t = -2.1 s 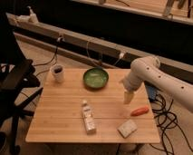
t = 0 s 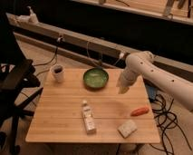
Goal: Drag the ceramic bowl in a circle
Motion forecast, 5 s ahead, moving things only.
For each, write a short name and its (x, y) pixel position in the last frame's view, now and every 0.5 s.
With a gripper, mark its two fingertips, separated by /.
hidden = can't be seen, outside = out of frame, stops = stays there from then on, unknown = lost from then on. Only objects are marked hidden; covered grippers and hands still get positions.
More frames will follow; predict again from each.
robot's right gripper: (121, 96)/(118, 85) (119, 95)/(116, 84) (118, 94)/(115, 84) (117, 93)/(112, 77) (107, 96)/(102, 80) (104, 93)/(102, 84) (103, 96)/(101, 86) (104, 95)/(99, 79) (103, 91)/(98, 75) (102, 89)/(99, 77) (101, 88)/(100, 81)

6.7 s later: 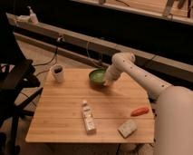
green ceramic bowl: (101, 77) (106, 76) (111, 75) (111, 76) (109, 77) (107, 77) (105, 78) (103, 79) (101, 80) (99, 81) (97, 82)
robot's right gripper: (106, 85)/(106, 84) (114, 87)/(114, 86) (118, 82)/(118, 81) (106, 84)/(105, 83) (97, 89)/(97, 88) (105, 91)/(105, 90) (120, 87)/(120, 86) (120, 85)/(119, 80) (124, 91)/(123, 85) (124, 93)/(122, 88) (126, 92)/(126, 91)

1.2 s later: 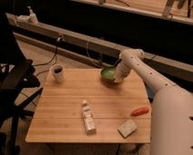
green ceramic bowl: (112, 75) (110, 76) (108, 77) (106, 78) (104, 79) (102, 80) (100, 81) (98, 81) (96, 82) (94, 83) (92, 84)
robot's right gripper: (115, 82)/(115, 81) (101, 86)/(100, 85) (98, 91)/(98, 90) (112, 90)/(112, 89) (121, 84)/(121, 84) (122, 87)/(121, 82) (124, 92)/(122, 86) (126, 95)/(124, 90) (123, 89)/(123, 89) (110, 86)/(109, 85) (101, 94)/(98, 89)

